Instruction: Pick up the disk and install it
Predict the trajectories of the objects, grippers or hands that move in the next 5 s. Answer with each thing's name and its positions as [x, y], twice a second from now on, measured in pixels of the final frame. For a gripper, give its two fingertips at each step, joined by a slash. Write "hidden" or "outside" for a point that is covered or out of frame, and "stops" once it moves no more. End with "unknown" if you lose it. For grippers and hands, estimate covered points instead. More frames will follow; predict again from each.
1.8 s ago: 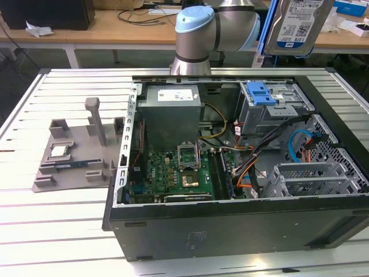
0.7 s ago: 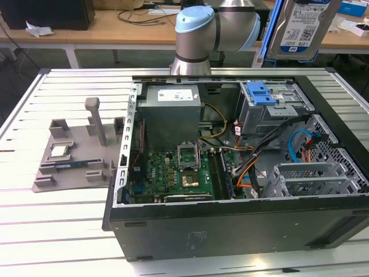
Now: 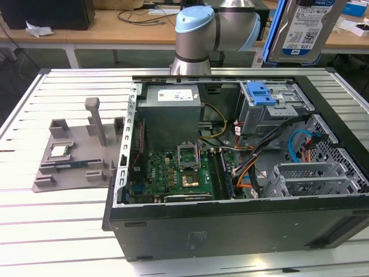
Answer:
hard disk in blue caddy: [302, 27] [304, 28] [307, 30] [311, 33] [315, 35] [318, 37] [321, 39] [323, 41] [326, 42] [328, 44] [331, 46]
gripper: [299, 0]/[306, 6] [301, 2]/[308, 8] [303, 4]/[310, 10] [305, 5]/[313, 12] [312, 10]/[320, 17] [315, 13]/[324, 20] [318, 15]/[327, 22] [321, 17]/[330, 25] [323, 19]/[332, 27] [326, 21]/[335, 29] [328, 22]/[338, 31]

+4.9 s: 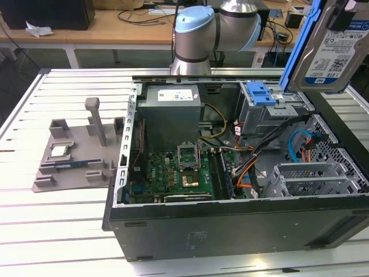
hard disk in blue caddy: [330, 46] [334, 48] [338, 52] [344, 57] [348, 61] [352, 71] [355, 80] [350, 99] [346, 112] [344, 120] [344, 120]
gripper: [327, 22]/[337, 31] [332, 25]/[342, 34] [337, 29]/[348, 38] [343, 34]/[355, 44] [351, 40]/[364, 51] [357, 45]/outside [359, 58]/outside [357, 76]/outside [353, 89]/[365, 104] [352, 98]/[364, 113] [352, 98]/[364, 114]

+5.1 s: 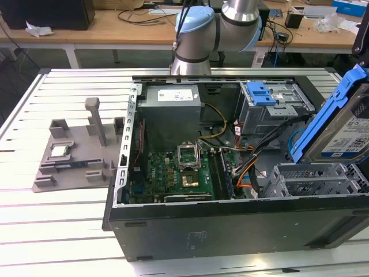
hard disk in blue caddy: [344, 120] [344, 120] [344, 120] [343, 122] [340, 126] [337, 130] [332, 137] [329, 138] [325, 140] [323, 143] [320, 145]
gripper: [352, 98]/[364, 114] [352, 98]/[364, 114] [352, 98]/[364, 114] [352, 99]/[364, 115] [350, 102]/[362, 118] [344, 110]/[356, 125] [340, 115]/[351, 131] [336, 117]/[346, 132] [331, 120]/[341, 135] [329, 124]/[338, 139] [325, 129]/[334, 144]

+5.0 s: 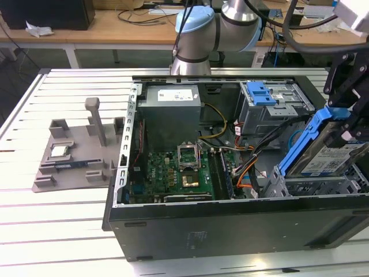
hard disk in blue caddy: [320, 145] [311, 165] [303, 180] stops
gripper: [325, 129]/[334, 144] [323, 132]/[332, 146] [323, 130]/[333, 148] [323, 132]/[332, 146] [327, 139]/[327, 140] [327, 139]/[327, 140] [332, 138]/[332, 138] [339, 139]/[340, 140] [343, 140]/[344, 140] stops

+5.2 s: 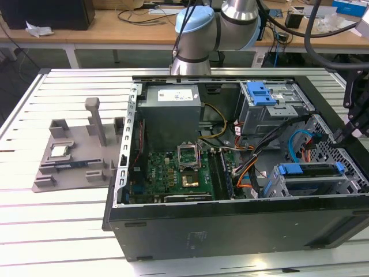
gripper: [344, 140]/[344, 140] [340, 133]/[349, 146] [340, 133]/[349, 147] [342, 132]/[351, 146] [344, 131]/[353, 144] [344, 128]/[352, 141] [339, 129]/[347, 141] [333, 130]/[341, 142] [326, 127]/[333, 138] [319, 124]/[325, 135] [318, 129]/[324, 140]

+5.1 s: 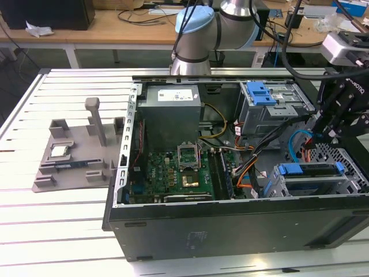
power connector with red-orange wires: [312, 143] [311, 144] [310, 144] [310, 145] [312, 149] [317, 156] [317, 159] stops
gripper: [318, 130]/[324, 140] [319, 131]/[323, 139] [320, 134]/[322, 137] [320, 134]/[322, 138] [327, 145]/[329, 148] [331, 154]/[333, 158] [330, 156]/[333, 160] stops

